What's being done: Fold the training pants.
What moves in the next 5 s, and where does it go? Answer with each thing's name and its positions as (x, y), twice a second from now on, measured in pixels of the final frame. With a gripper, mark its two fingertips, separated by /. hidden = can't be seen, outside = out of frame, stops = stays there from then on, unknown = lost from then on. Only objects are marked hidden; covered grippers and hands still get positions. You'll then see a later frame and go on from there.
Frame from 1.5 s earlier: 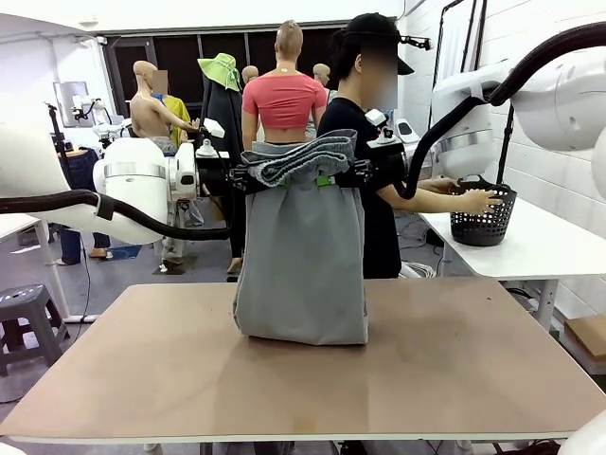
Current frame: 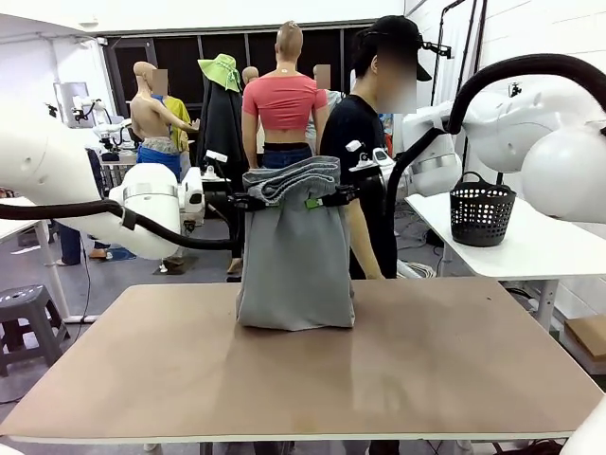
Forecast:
gray training pants: (295, 247) (295, 264) (295, 280) (296, 291) (297, 315) (297, 313) (297, 312) (296, 312) (296, 312) (296, 315) (296, 319)
robot's left gripper: (281, 199)/(280, 199) (282, 231)/(281, 231) (281, 245)/(280, 245) (281, 263)/(281, 264) (281, 302)/(280, 303) (281, 288)/(281, 289) (284, 289)/(284, 289) (285, 288)/(284, 289) (284, 289)/(283, 290) (288, 297)/(287, 298) (288, 303)/(288, 304)
robot's right gripper: (306, 203)/(306, 203) (312, 237)/(312, 237) (310, 248)/(310, 248) (313, 268)/(313, 267) (314, 304)/(314, 302) (313, 288)/(312, 287) (312, 289)/(311, 288) (311, 288)/(310, 287) (309, 288)/(308, 286) (313, 295)/(312, 294) (315, 301)/(313, 299)

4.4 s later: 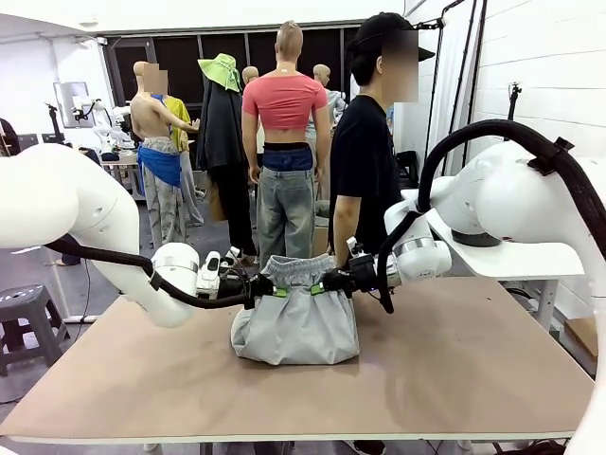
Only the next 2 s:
robot's left gripper: (287, 295)/(286, 297) (289, 303)/(288, 304) (286, 304)/(286, 305) (276, 297)/(270, 307) (246, 276)/(234, 296)
robot's right gripper: (312, 294)/(311, 293) (315, 301)/(314, 299) (313, 303)/(312, 301) (330, 305)/(323, 294) (352, 288)/(336, 271)

